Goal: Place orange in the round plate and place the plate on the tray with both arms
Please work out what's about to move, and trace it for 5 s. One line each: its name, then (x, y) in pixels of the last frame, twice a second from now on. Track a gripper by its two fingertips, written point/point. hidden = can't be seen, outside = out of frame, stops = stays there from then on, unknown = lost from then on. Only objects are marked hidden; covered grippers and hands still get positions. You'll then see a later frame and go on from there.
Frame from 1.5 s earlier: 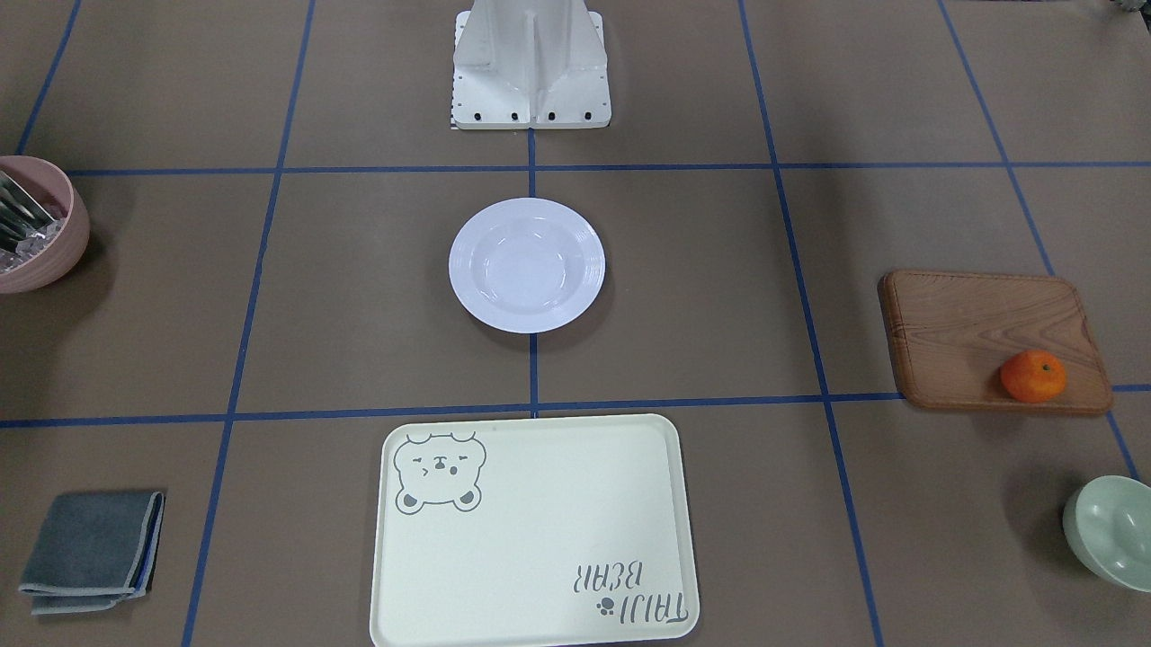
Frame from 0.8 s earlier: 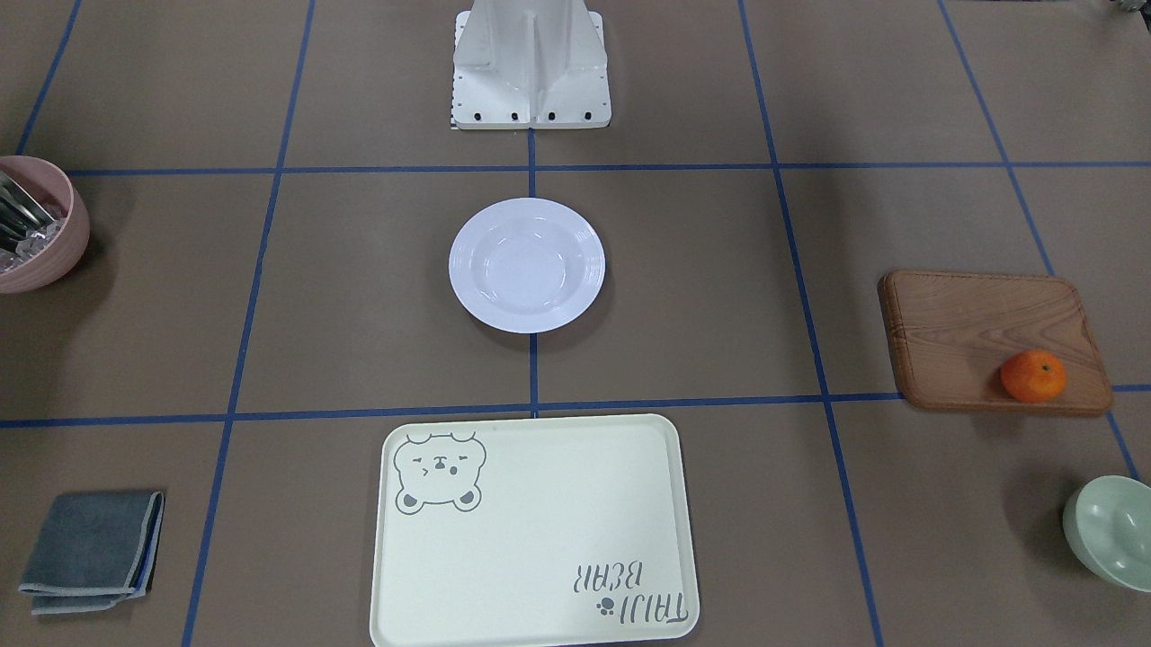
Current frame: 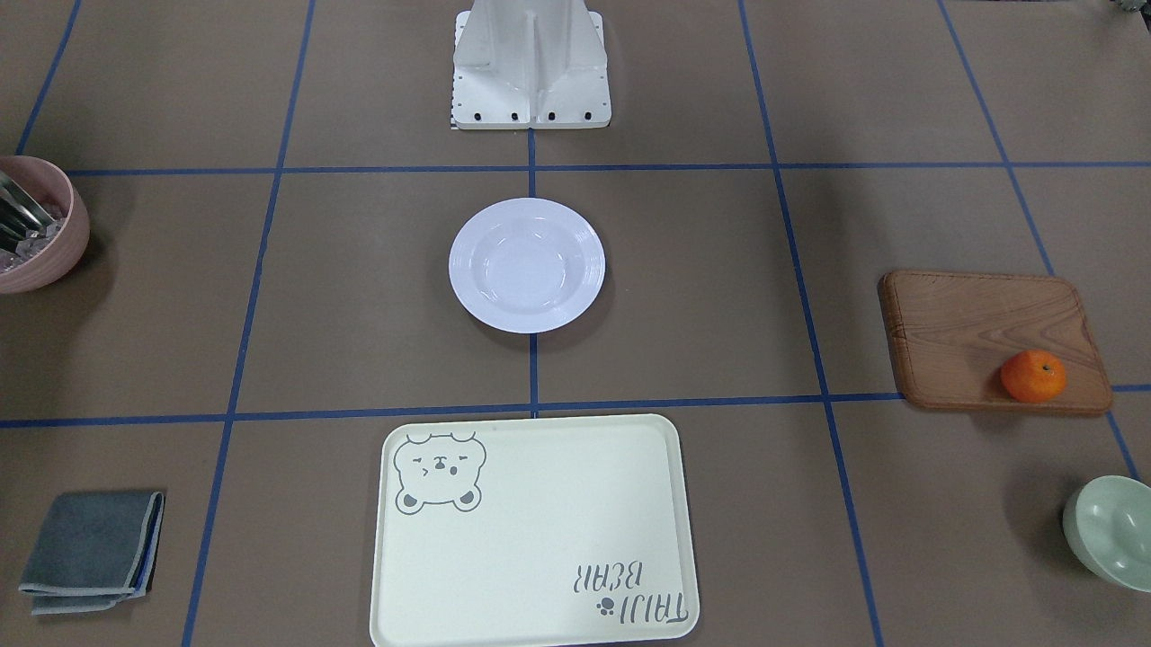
orange: (1032, 376) (1032, 376) (1032, 376) (1032, 376) (1032, 376) (1032, 376) (1032, 376) (1032, 375) (1031, 375) (1010, 369) (859, 334)
robot's left gripper: outside outside outside outside/(1083, 342) (1105, 375)/(1038, 365) (1066, 378)/(1002, 369) (1064, 384)/(999, 376) (1065, 387)/(1001, 380) (1058, 385)/(1004, 379) (1048, 372)/(997, 364) (937, 375)/(883, 375)
robot's right gripper: outside outside (24, 326)/outside (173, 329)/(93, 341) (217, 325)/(138, 335) (216, 327)/(137, 336) (222, 328)/(143, 337) (222, 331)/(142, 339) (220, 333)/(140, 341) (225, 326)/(145, 335) (236, 321)/(158, 329)

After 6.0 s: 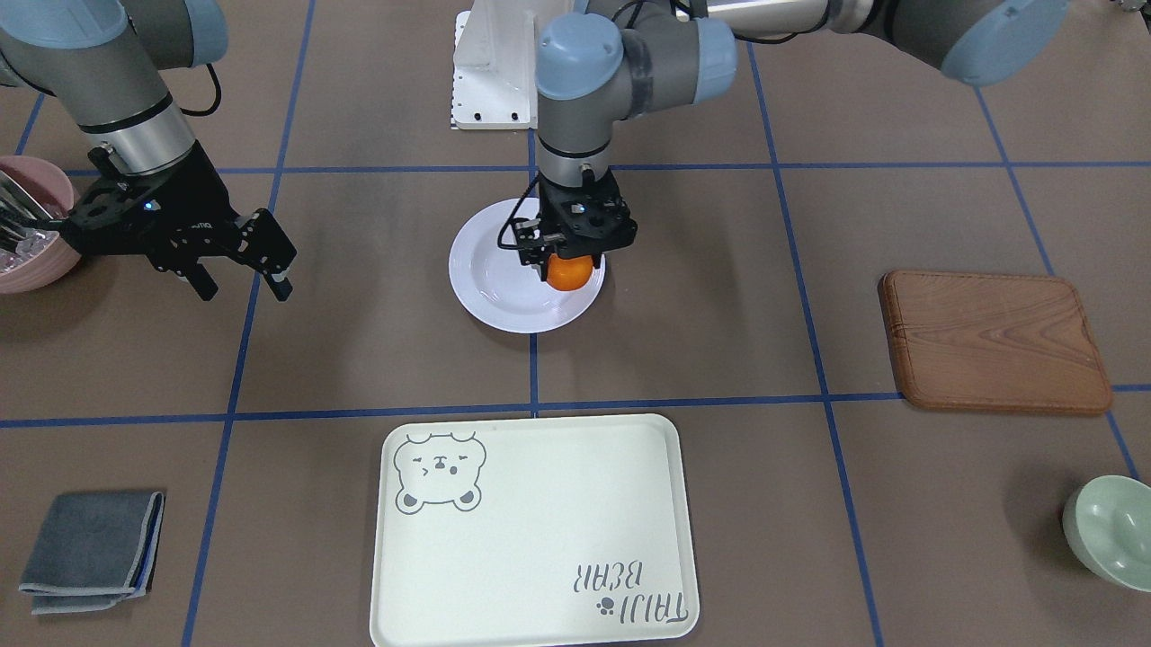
orange: (568, 268) (554, 265) (540, 263) (526, 261) (525, 261) (525, 261) (525, 261) (525, 261) (526, 261) (531, 263) (536, 265)
robot's left gripper: (593, 268)/(546, 279) (556, 256)/(512, 267) (556, 253)/(505, 265) (597, 253)/(531, 259) (860, 321)/(781, 321) outside/(1093, 328) outside outside stops
robot's right gripper: (285, 296)/(216, 297) (304, 286)/(235, 287) (311, 282)/(243, 284) (336, 260)/(273, 261) (398, 221)/(346, 216) (448, 190)/(400, 189) (476, 168)/(430, 171) (484, 186)/(450, 187) (485, 209)/(462, 205) (477, 241)/(454, 234) (485, 254)/(463, 246)

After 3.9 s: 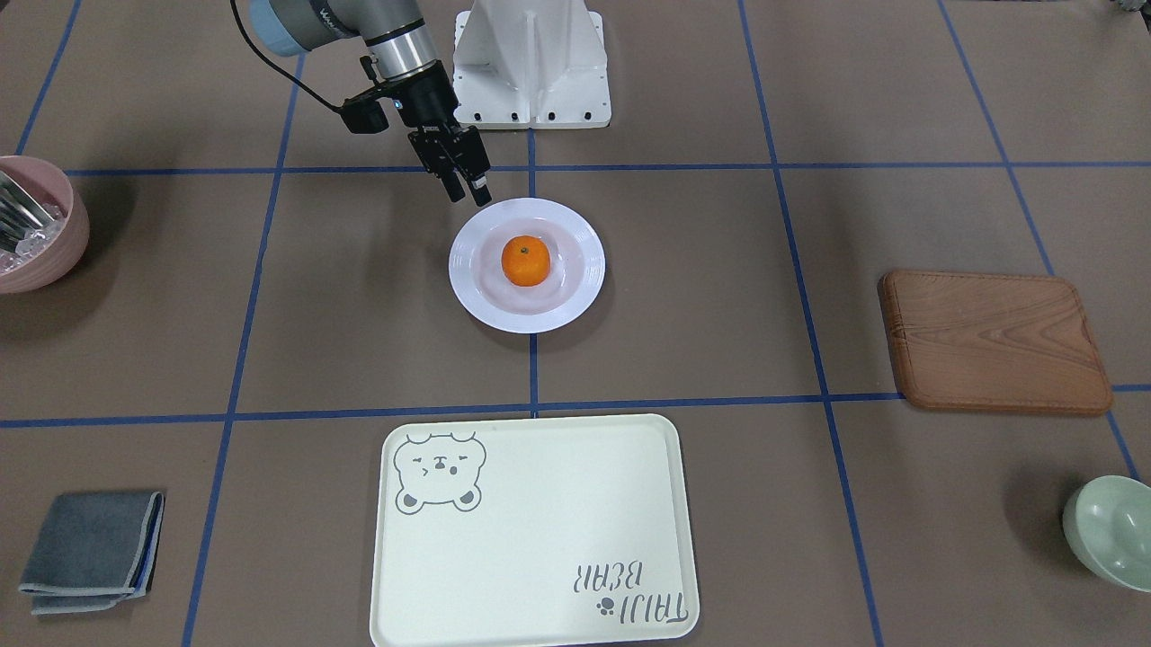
orange: (525, 261) (530, 262) (535, 264) (539, 266) (545, 269) (550, 272) (556, 292) (557, 318) (549, 354) (543, 396) (545, 485)
white round plate: (527, 264) (531, 266) (535, 268) (539, 270) (545, 272) (550, 275) (548, 277) (545, 290) (540, 323) (537, 364) (543, 452)
robot's right gripper: (484, 203)/(460, 200) (480, 235)/(457, 229) (480, 252)/(457, 244) (495, 254)/(476, 247) (497, 243)/(489, 240) (504, 234)/(501, 233) (502, 235)/(501, 235) (500, 231)/(500, 230) (497, 236)/(496, 236) (490, 307)/(490, 306) (519, 420)/(518, 419)

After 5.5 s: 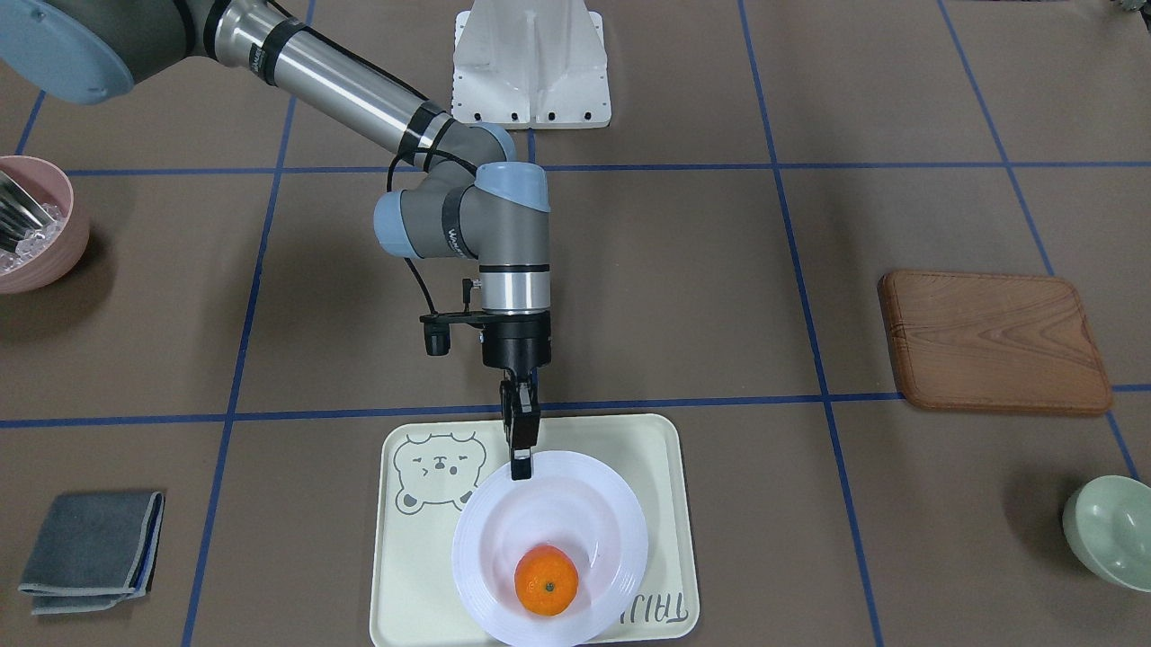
robot's right gripper: (522, 477)/(521, 476) (521, 466)/(513, 458) (515, 409)/(467, 390) (330, 413)/(253, 403) outside outside outside outside outside outside outside

